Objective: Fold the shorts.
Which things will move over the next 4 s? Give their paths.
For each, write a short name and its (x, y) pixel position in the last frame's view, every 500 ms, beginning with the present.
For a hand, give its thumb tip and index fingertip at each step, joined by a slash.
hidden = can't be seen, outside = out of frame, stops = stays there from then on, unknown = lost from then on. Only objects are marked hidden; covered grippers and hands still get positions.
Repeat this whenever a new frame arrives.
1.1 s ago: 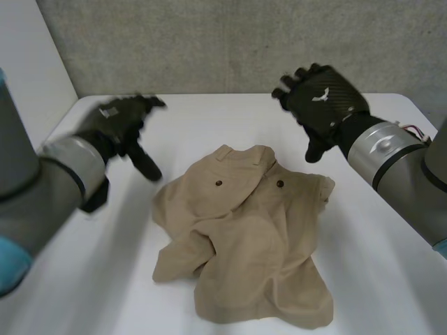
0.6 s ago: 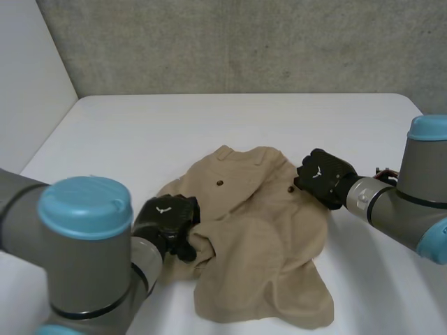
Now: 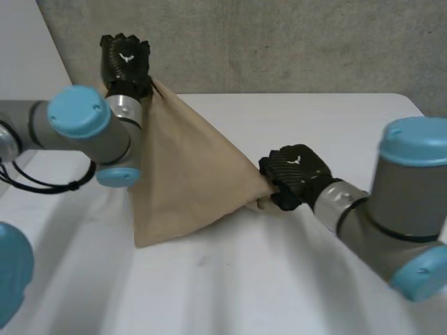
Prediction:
khaki shorts: (182, 170) (180, 186) (180, 185) (180, 185) (180, 183) (201, 185) (243, 195) (245, 192) (251, 204)
left robot hand: (149, 91)/(148, 75) (152, 187)/(160, 137) (148, 262)/(158, 222) (143, 249)/(153, 220) (144, 244)/(153, 223) (135, 186)/(142, 169) (122, 91)/(125, 72) (158, 97)/(161, 38) (177, 181)/(191, 114)
right robot hand: (276, 199)/(267, 179) (268, 199)/(260, 178) (269, 199)/(264, 180) (270, 199)/(265, 180) (271, 199)/(265, 180) (284, 168)/(275, 148) (308, 112)/(293, 87) (300, 121)/(288, 77) (344, 194)/(316, 140)

